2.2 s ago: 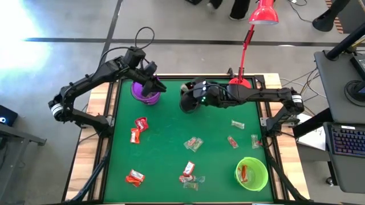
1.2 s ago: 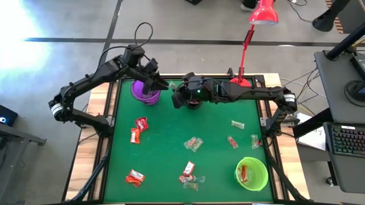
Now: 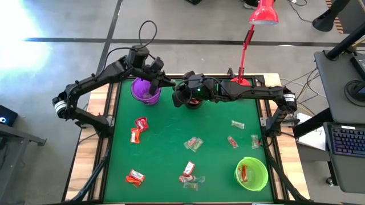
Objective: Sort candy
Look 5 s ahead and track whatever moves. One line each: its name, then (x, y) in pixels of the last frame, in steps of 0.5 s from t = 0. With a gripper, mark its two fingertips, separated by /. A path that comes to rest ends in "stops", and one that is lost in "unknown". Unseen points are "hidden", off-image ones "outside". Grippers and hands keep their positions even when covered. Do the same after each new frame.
pale candy in clear wrapper: (173, 84) (166, 82) (159, 80) (148, 86) (148, 93) stops
robot's left gripper: (175, 84)/(175, 85) (174, 84)/(174, 85) (160, 79)/(160, 79) (148, 85)/(148, 85) (145, 91)/(146, 93) (141, 91)/(143, 94) (134, 104)/(136, 106) (130, 116)/(133, 118) (133, 125)/(136, 126) (132, 132)/(135, 133) (135, 133)/(138, 134)
robot's right gripper: (174, 88)/(174, 88) (172, 90)/(174, 88) (179, 89)/(182, 87) (181, 90)/(184, 87) (183, 92)/(186, 90) (183, 96)/(186, 93) (191, 99)/(194, 96) (205, 102)/(208, 99) stops

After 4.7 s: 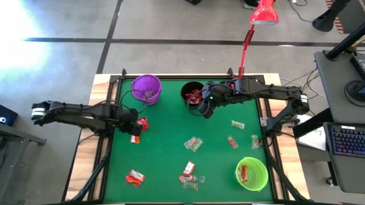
orange wrapped candy: (135, 136) (134, 135) (137, 134) (140, 133) (152, 116) (161, 103) (165, 98) (168, 97) (171, 97) (177, 102) hidden
robot's left gripper: (132, 133)/(136, 134) (134, 134)/(137, 135) (136, 134)/(137, 134) (142, 135)/(142, 135) (157, 114)/(157, 114) (163, 100)/(163, 100) (166, 96)/(166, 96) (171, 96)/(171, 96) (172, 96)/(172, 96) (165, 94)/(166, 95) (146, 90)/(147, 93)
robot's right gripper: (205, 103)/(208, 99) (204, 103)/(207, 100) (204, 103)/(207, 100) (204, 103)/(207, 100) (192, 113)/(193, 109) (179, 107)/(182, 102) (168, 104)/(172, 99) (166, 101)/(170, 96) (169, 100)/(170, 100) (173, 105)/(173, 105) (193, 125)/(193, 125)

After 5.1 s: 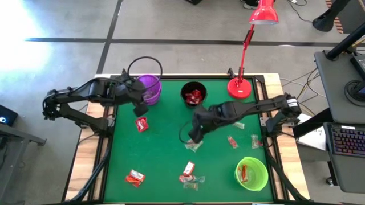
robot's left gripper: (144, 91)/(145, 94) (142, 91)/(143, 94) (142, 91)/(143, 95) (142, 91)/(143, 95) (141, 92)/(143, 95) (141, 92)/(142, 95) (141, 93)/(142, 96) (141, 93)/(143, 96) (141, 93)/(143, 96) (137, 85)/(139, 88) (143, 95)/(145, 98)
robot's right gripper: (198, 129)/(198, 129) (220, 153)/(220, 153) (247, 169)/(247, 169) (250, 171)/(254, 170) (238, 160)/(244, 159) (229, 139)/(234, 138) (231, 137)/(235, 136) (228, 141)/(232, 140) (232, 145)/(236, 143) (234, 144)/(234, 144) (216, 125)/(216, 125)

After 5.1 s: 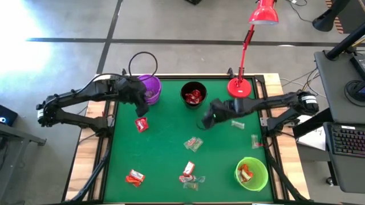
red candy in clear wrapper: hidden (188, 91) (182, 86) (182, 84) (183, 83) (183, 83) (183, 83) (182, 82) stops
robot's left gripper: (147, 97)/(149, 100) (169, 93)/(170, 95) (170, 87)/(171, 88) (171, 78)/(173, 80) (180, 81)/(182, 84) (181, 80)/(181, 81) stops
robot's right gripper: (211, 119)/(211, 119) (188, 93)/(189, 93) (184, 88)/(184, 88) (182, 85)/(182, 85) (183, 85)/(183, 85) (184, 86)/(184, 86) (183, 85)/(183, 85) (181, 83)/(181, 83) stops

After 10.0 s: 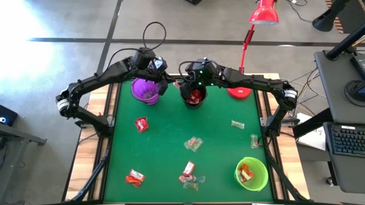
red candy in clear wrapper: (178, 85) (177, 96) (169, 112) (169, 112) (169, 112) (169, 112) hidden hidden hidden hidden (170, 113)
robot's left gripper: (176, 81)/(176, 81) (176, 81)/(176, 81) (175, 81)/(175, 81) (164, 76)/(164, 76) (160, 75)/(160, 75) (159, 75)/(159, 75) (158, 75)/(158, 75) (157, 75)/(157, 75) (157, 75)/(157, 75) (153, 73)/(153, 73) (152, 73)/(152, 73)
robot's right gripper: (178, 83)/(181, 79) (178, 83)/(181, 79) (178, 82)/(182, 79) (175, 82)/(178, 78) (166, 101)/(168, 99) (166, 111)/(168, 108) (162, 107)/(164, 104) (162, 118)/(163, 115) (157, 121)/(158, 118) (158, 117)/(159, 113) (162, 115)/(163, 111)

